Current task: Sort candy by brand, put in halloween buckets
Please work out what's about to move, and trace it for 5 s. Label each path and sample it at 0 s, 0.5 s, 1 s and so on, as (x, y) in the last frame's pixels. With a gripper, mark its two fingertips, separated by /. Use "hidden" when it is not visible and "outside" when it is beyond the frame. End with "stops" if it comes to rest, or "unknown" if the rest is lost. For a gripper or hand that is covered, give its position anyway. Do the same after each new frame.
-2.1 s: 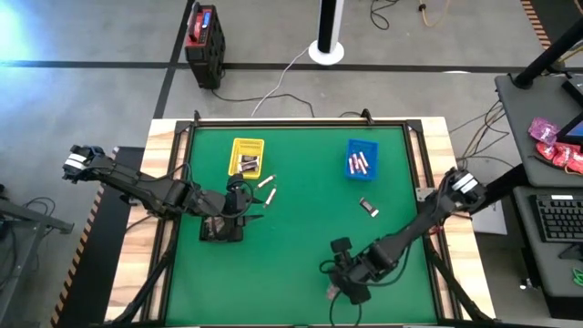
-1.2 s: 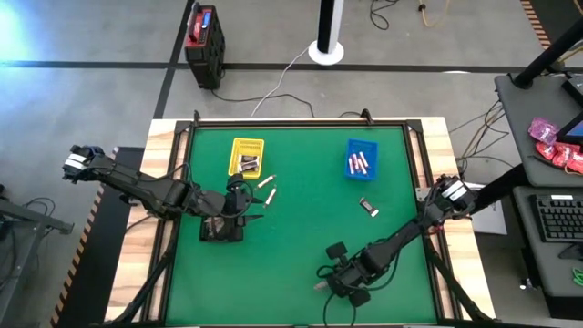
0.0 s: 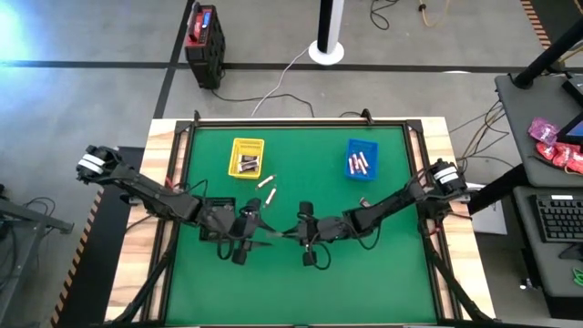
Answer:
left gripper: (277, 231)/(273, 245) (275, 234)/(273, 238) (236, 224)/(234, 227) (219, 219)/(217, 224) (212, 219)/(210, 225) (216, 219)/(213, 227) (214, 219)/(211, 226) (219, 219)/(215, 228) (224, 220)/(220, 230) (226, 221)/(221, 231) (230, 220)/(226, 231)
right gripper: (281, 233)/(281, 237) (281, 233)/(281, 237) (278, 222)/(278, 232) (278, 215)/(277, 227) stops

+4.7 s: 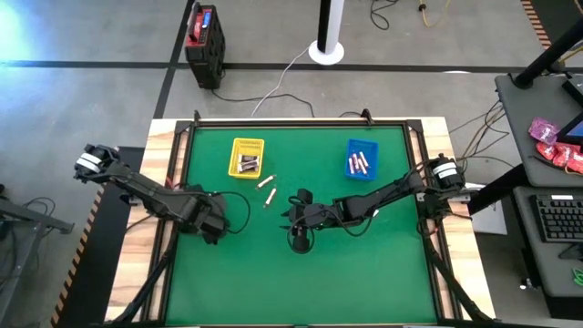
pink and white candy roll: (271, 196) (271, 196) (271, 196) (271, 196) hidden hidden hidden hidden hidden (353, 165) hidden
left gripper: (227, 221)/(222, 231) (231, 219)/(229, 231) (228, 214)/(228, 226) (224, 209)/(228, 221) (221, 210)/(226, 224) (221, 210)/(226, 224) (221, 210)/(226, 224) (221, 210)/(226, 224) (222, 211)/(226, 224) (225, 211)/(229, 224) (234, 214)/(237, 225)
right gripper: (281, 215)/(280, 227) (281, 216)/(280, 228) (276, 203)/(275, 215) (271, 190)/(270, 202) (268, 190)/(268, 200) (269, 193)/(271, 199) (269, 193)/(271, 197) (302, 162)/(304, 166) (339, 160)/(342, 164) (345, 167)/(350, 171) (344, 182)/(347, 190)

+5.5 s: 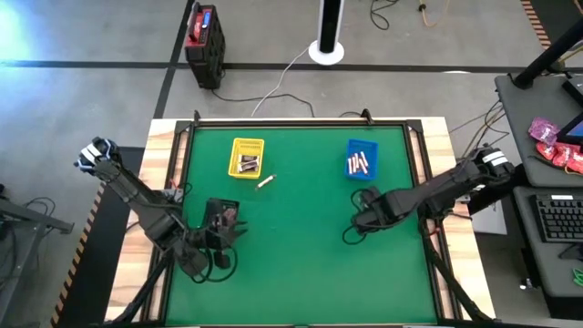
brown mini chocolate bar: hidden hidden hidden hidden (345, 222) (339, 225) (333, 229) stops
left gripper: (247, 221)/(248, 230) (248, 220)/(249, 229) (249, 225)/(250, 233) (257, 233)/(257, 241) (271, 233)/(271, 241) (289, 230)/(288, 237) (306, 227)/(305, 234) (320, 224)/(318, 230) (327, 220)/(324, 225) stops
right gripper: (363, 206)/(359, 215) (366, 205)/(362, 212) (364, 207)/(360, 212) (357, 212)/(354, 217) (350, 222)/(347, 227) (349, 225)/(345, 231) (348, 228)/(344, 235) (344, 233)/(339, 239) (338, 237)/(333, 244) (336, 232)/(331, 243) (333, 232)/(328, 239)

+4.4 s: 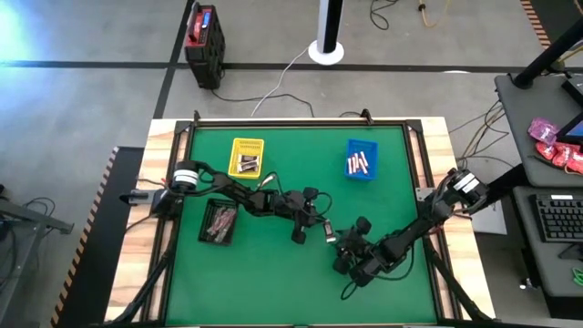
left gripper: (327, 220)/(324, 224) (327, 220)/(324, 225) (323, 222)/(320, 226) (314, 223)/(311, 226) (309, 223)/(307, 226) (317, 219)/(315, 221) (329, 219)/(327, 222) (331, 223)/(327, 226) (333, 228)/(329, 232) stops
right gripper: (336, 231)/(332, 243) (334, 232)/(329, 239) (333, 232)/(328, 237) (334, 230)/(331, 235) (341, 228)/(337, 234) (353, 229)/(348, 238) (353, 230)/(348, 238) (346, 233)/(343, 238) (346, 235)/(343, 239) (343, 234)/(340, 240) (340, 233)/(337, 240)

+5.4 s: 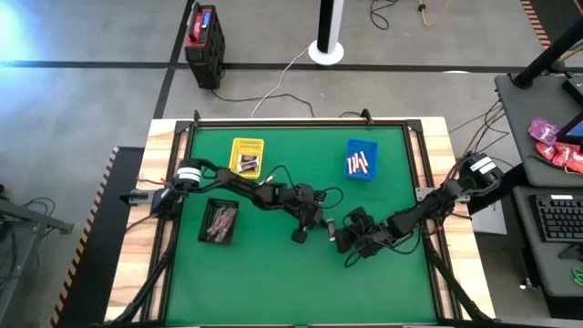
brown mini chocolate bar: (332, 230) (330, 232) (329, 233) (329, 234) (329, 234) (329, 232) (329, 232) (328, 232) (326, 225) (308, 209) (279, 187)
left gripper: (329, 225)/(325, 229) (324, 227)/(321, 231) (322, 228)/(319, 231) (322, 227)/(319, 231) (322, 227)/(319, 230) (325, 225)/(322, 229) (326, 225)/(322, 229) (326, 225)/(322, 229) (312, 217)/(309, 221) (293, 207)/(291, 211) (275, 197)/(272, 201)
right gripper: (338, 231)/(335, 240) (337, 233)/(333, 240) (337, 235)/(333, 241) (338, 237)/(334, 242) (338, 237)/(333, 243) (333, 234)/(329, 240) (332, 232)/(327, 237) (331, 230)/(325, 234) (329, 224)/(324, 227) (311, 207)/(307, 211) (283, 185)/(280, 190)

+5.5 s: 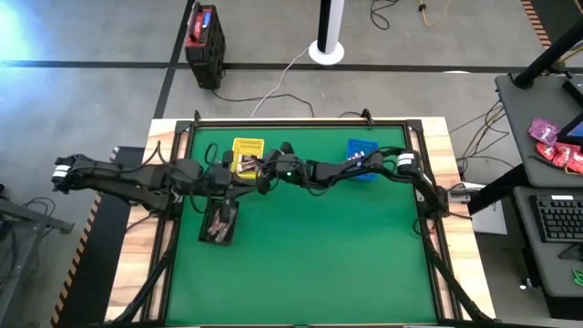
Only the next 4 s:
pink and white candy roll: hidden hidden hidden hidden (266, 181) (266, 181) (267, 181) hidden (356, 161)
right gripper: (255, 163)/(253, 169) (249, 162)/(249, 172) (251, 166)/(252, 176) (259, 171)/(260, 181) (265, 177)/(267, 186) (267, 179)/(269, 184) (269, 179)/(270, 183) (299, 169)/(300, 173) (300, 173)/(299, 178)

